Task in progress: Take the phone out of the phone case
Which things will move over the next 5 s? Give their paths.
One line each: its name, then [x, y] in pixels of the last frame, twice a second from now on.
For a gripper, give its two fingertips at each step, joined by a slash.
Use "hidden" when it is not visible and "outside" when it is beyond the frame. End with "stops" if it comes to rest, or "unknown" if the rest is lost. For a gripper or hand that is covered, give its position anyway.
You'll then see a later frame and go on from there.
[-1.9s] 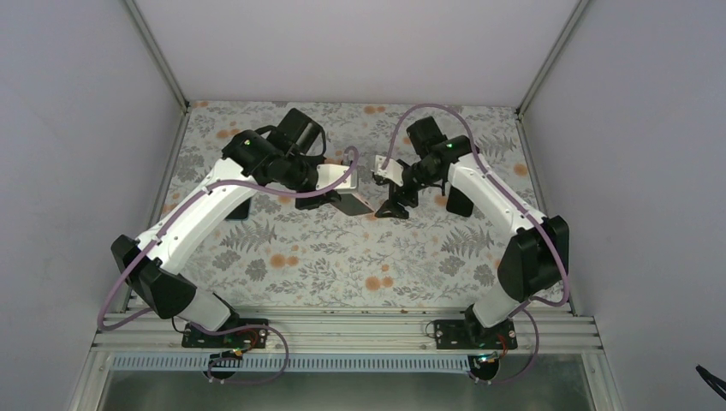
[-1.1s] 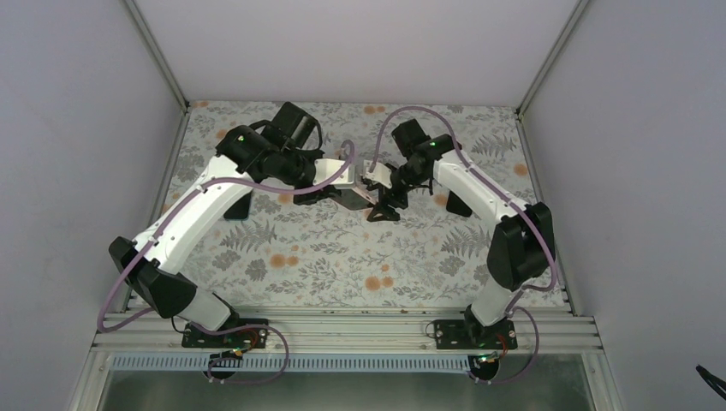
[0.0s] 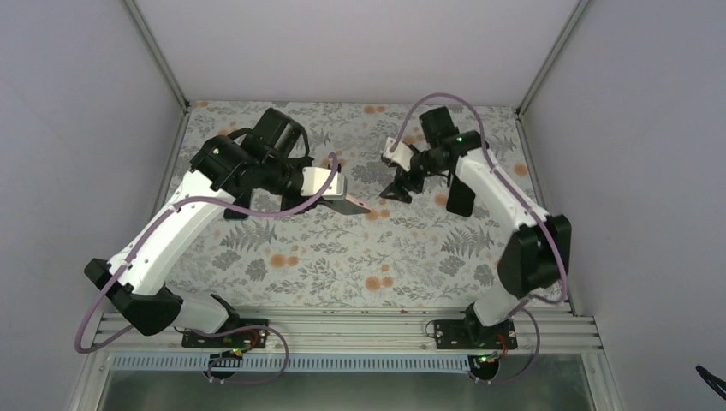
black phone: [345, 203] [355, 194] [350, 188] [346, 202] [346, 205] [352, 200] [354, 198] stops
pink phone case: [345, 203] [355, 194] [350, 188] [346, 202] [346, 205] [352, 200] [354, 198] stops
robot's left gripper: [331, 197]/[331, 201] [340, 188]/[340, 192] [337, 181]/[337, 185] [333, 191]/[332, 195] [332, 201]/[331, 205] [337, 193]/[337, 197] [339, 193]/[339, 197] stops
robot's right gripper: [382, 196]/[390, 165] [376, 205]/[382, 170] [370, 196]/[376, 162] [375, 179]/[383, 147] [384, 177]/[394, 145] [382, 211]/[387, 174] [379, 210]/[386, 174] [381, 205]/[389, 169] stops

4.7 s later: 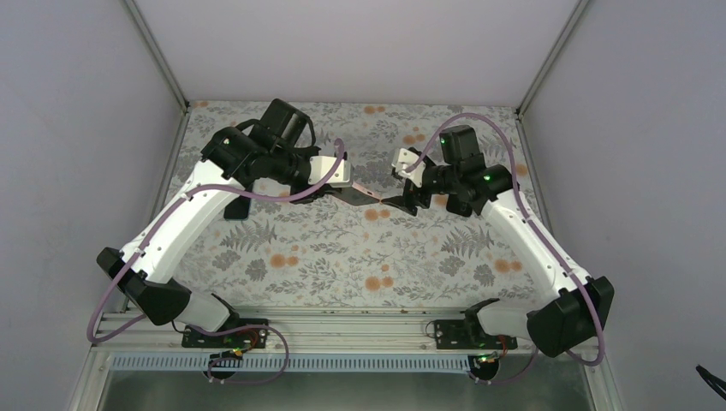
black phone: [354, 194] [352, 192] [354, 195] [352, 191] [352, 186] [353, 184] [354, 183] [351, 175] [348, 171] [344, 170] [341, 167]
pink phone case: [354, 194] [352, 192] [354, 195] [352, 191] [352, 186] [353, 184] [354, 183] [351, 175] [348, 171] [344, 170] [341, 167]
robot's left gripper: [340, 187]/[340, 191] [339, 187]/[339, 191] [341, 190]/[340, 194] [337, 185]/[337, 189] [338, 180]/[338, 184] [339, 181]/[339, 185] [339, 178]/[339, 182] [338, 174]/[338, 178] [337, 170]/[337, 174] [335, 173]/[335, 177] [331, 159]/[331, 163]
robot's right gripper: [383, 201]/[392, 165] [382, 199]/[390, 164] [377, 172]/[392, 139] [385, 181]/[399, 146] [385, 199]/[395, 165] [381, 194]/[391, 160] [381, 191]/[391, 157] [378, 177]/[391, 146] [367, 173]/[377, 141] [348, 180]/[346, 143] [342, 164]/[342, 162]

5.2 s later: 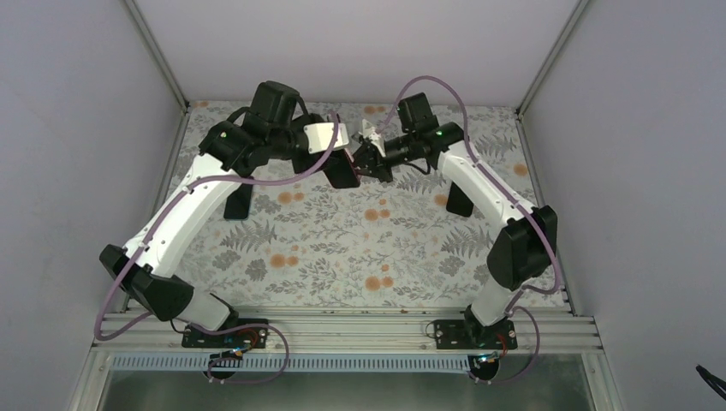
black phone: [339, 166] [349, 118] [353, 82] [352, 82] [350, 85] [347, 85] [349, 83] [361, 72] [364, 61] [362, 59] [358, 62]
pink phone case: [340, 166] [349, 118] [353, 82] [353, 82] [351, 85] [349, 85] [351, 83] [362, 72] [365, 62] [363, 59] [359, 62]
robot's left gripper: [333, 133]/[339, 160] [283, 86]/[309, 125] [322, 102]/[346, 132] [341, 99]/[364, 126] [342, 95]/[365, 121] [338, 87]/[362, 113] [338, 86]/[358, 107] [334, 79]/[352, 92] [337, 72]/[356, 83] [346, 75]/[353, 78] [345, 81]/[347, 82]
robot's right gripper: [343, 171]/[342, 169] [372, 119]/[373, 118] [358, 92]/[358, 92] [355, 98]/[355, 98] [354, 102]/[354, 102] [351, 101]/[352, 101] [351, 99]/[352, 99] [358, 90]/[359, 90] [360, 84]/[362, 84] [359, 84]/[360, 83] [354, 88]/[354, 87]

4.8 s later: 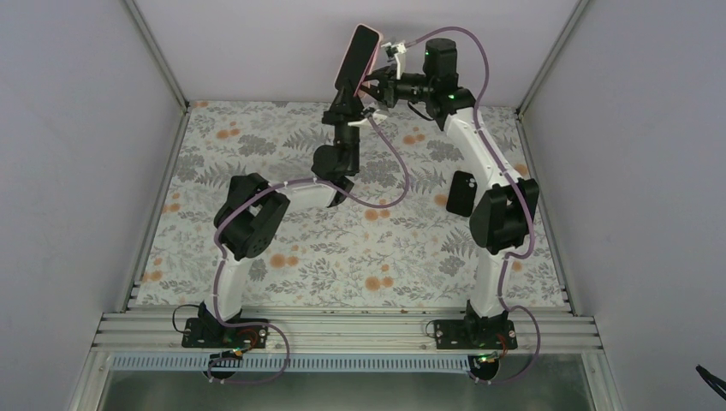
black phone: [358, 59] [356, 68] [334, 40] [264, 73] [271, 116] [279, 158] [287, 182] [292, 189] [294, 191] hidden [294, 191]
pink phone case: [360, 59] [357, 68] [401, 67] [415, 115] [414, 141] [413, 168] [414, 181] stops
robot's left gripper: [345, 79]/[347, 80] [346, 88]/[348, 89] [321, 61]/[323, 63] [257, 87]/[258, 88] [273, 136]/[273, 138] [276, 172]/[276, 174] [283, 186]/[283, 190] [291, 190]/[290, 214] [314, 220]/[311, 255] [302, 134]/[316, 180] [208, 117]/[248, 143]
robot's right gripper: [354, 86]/[355, 85] [356, 92]/[357, 91] [404, 84]/[406, 84] [421, 126]/[423, 126] [413, 174]/[414, 174] [417, 188]/[418, 189] [419, 192]/[427, 193] [425, 186]/[448, 182] [445, 161]/[473, 147] [461, 147]/[499, 131] [464, 160]/[507, 147]

